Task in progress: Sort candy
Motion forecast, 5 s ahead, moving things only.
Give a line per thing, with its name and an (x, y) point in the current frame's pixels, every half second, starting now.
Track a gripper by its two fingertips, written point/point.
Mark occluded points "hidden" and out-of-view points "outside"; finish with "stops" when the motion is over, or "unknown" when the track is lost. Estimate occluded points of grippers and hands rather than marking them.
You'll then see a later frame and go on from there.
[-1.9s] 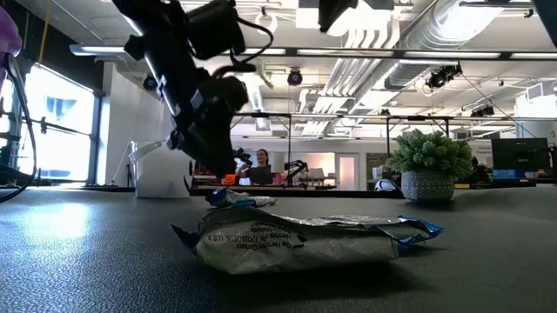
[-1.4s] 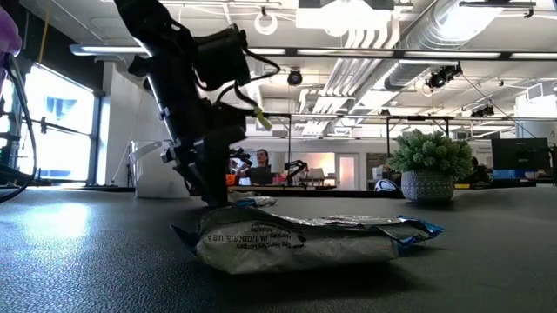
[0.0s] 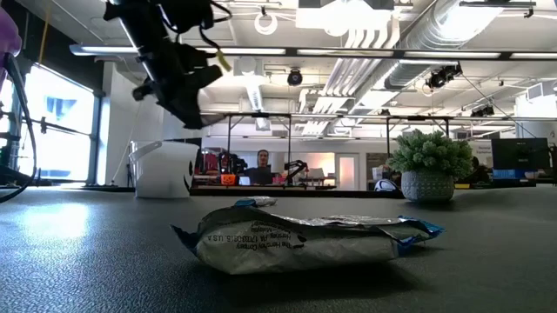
small silver and blue wrapped candy: (207, 120) (172, 116) hidden hidden hidden hidden hidden hidden hidden hidden hidden
small silver and blue wrapped candy: (256, 203) (256, 203) (256, 203) (256, 203) (256, 203) (256, 203) (257, 203) (258, 194) (259, 179) (214, 135) (168, 90)
left gripper: (198, 127)/(200, 124) (164, 121)/(168, 119) (151, 127)/(161, 129) (192, 147)/(193, 147) (233, 166)/(226, 166) (262, 184)/(252, 183) (247, 197)/(255, 195) (243, 192)/(255, 190) (246, 177)/(253, 174) (204, 134)/(209, 132) (161, 92)/(165, 90)

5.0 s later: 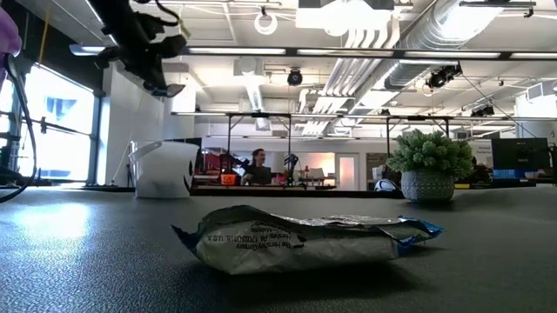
silver and blue candy bar: (360, 231) (360, 231) (360, 231) (360, 231) (360, 231) (360, 231) (360, 231) (360, 231) (366, 232) (372, 232) (353, 230)
left gripper: (161, 92)/(165, 90) (159, 109)/(166, 108) (200, 67)/(196, 82) (247, 64)/(237, 92) (268, 118)/(260, 146) (315, 124)/(307, 149) (335, 118)/(324, 144) (335, 152)/(325, 177) (350, 192)/(337, 209) (360, 221)/(346, 231) (342, 223)/(335, 229)

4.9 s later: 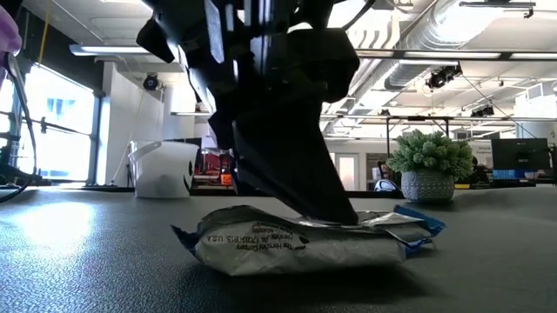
silver and blue candy bar: (365, 230) (326, 150) (280, 62) (238, 34) (207, 44) (182, 67) (173, 104) hidden hidden hidden hidden
left gripper: (353, 223)/(346, 229) (320, 143)/(316, 147) (275, 57)/(272, 59) (234, 31)/(234, 32) (203, 41)/(205, 41) (178, 65)/(181, 64) (170, 101)/(174, 99) (172, 126)/(178, 125) (197, 118)/(192, 122) (227, 72)/(221, 86) (234, 69)/(227, 94)

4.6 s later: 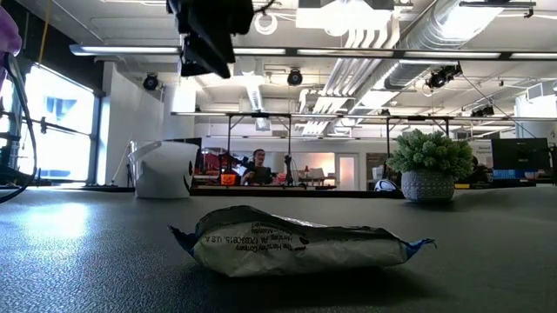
silver and blue Hershey candy bar: (299, 244) (299, 244) (299, 244) (299, 244) (299, 244) (315, 240) (335, 235) (333, 234) (324, 229) (315, 223) (276, 105)
left gripper: (233, 61)/(227, 77) (234, 71)/(227, 98) (235, 81)/(228, 119) (238, 95)/(231, 144) (251, 126)/(244, 184) (275, 165)/(276, 196) (304, 198)/(319, 187) (319, 194)/(345, 176) (312, 217)/(332, 202) (305, 240)/(319, 227) (267, 117)/(276, 109)

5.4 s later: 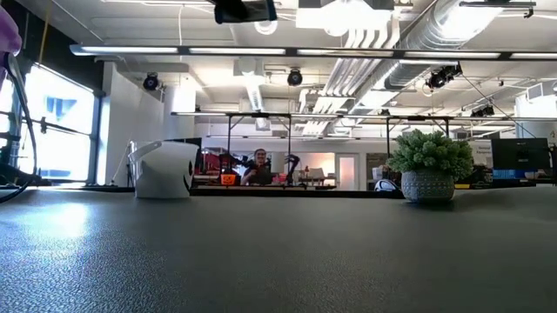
silver and blue Hershey candy bar: (245, 10) (230, 34) (214, 61) (197, 83) (187, 96) hidden hidden hidden hidden hidden hidden
left gripper: (237, 18)/(242, 15) (225, 40)/(229, 38) (210, 66)/(214, 63) (194, 87)/(198, 85) (181, 102)/(186, 100) (171, 108)/(177, 106) (158, 111)/(164, 108) (144, 112)/(150, 109) (147, 113)/(153, 112) (158, 112)/(162, 111) (170, 109)/(174, 107)
right gripper: outside outside outside (333, 22)/(329, 19) (334, 36)/(329, 31) (335, 40)/(328, 34) (339, 44)/(331, 38) (343, 48)/(335, 43) (343, 54)/(334, 50) stops

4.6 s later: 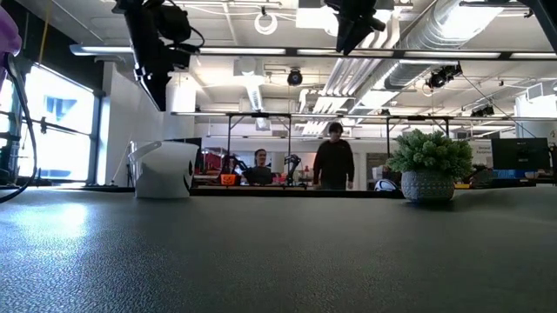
left gripper: (160, 111)/(164, 110) (172, 108)/(177, 106) (181, 105)/(186, 102) (188, 102)/(194, 100) (210, 83)/(217, 80) (220, 70)/(227, 66) (225, 57)/(231, 55) (225, 57)/(231, 55) (223, 63)/(230, 61) stops
right gripper: (346, 55)/(338, 50) (343, 54)/(337, 49) (355, 59)/(349, 54) (369, 65)/(363, 58) (382, 80)/(376, 73) (379, 84)/(373, 77) (373, 94)/(367, 86) (378, 107)/(372, 98) (373, 107)/(370, 96) (384, 95)/(383, 81) (394, 83)/(396, 66)

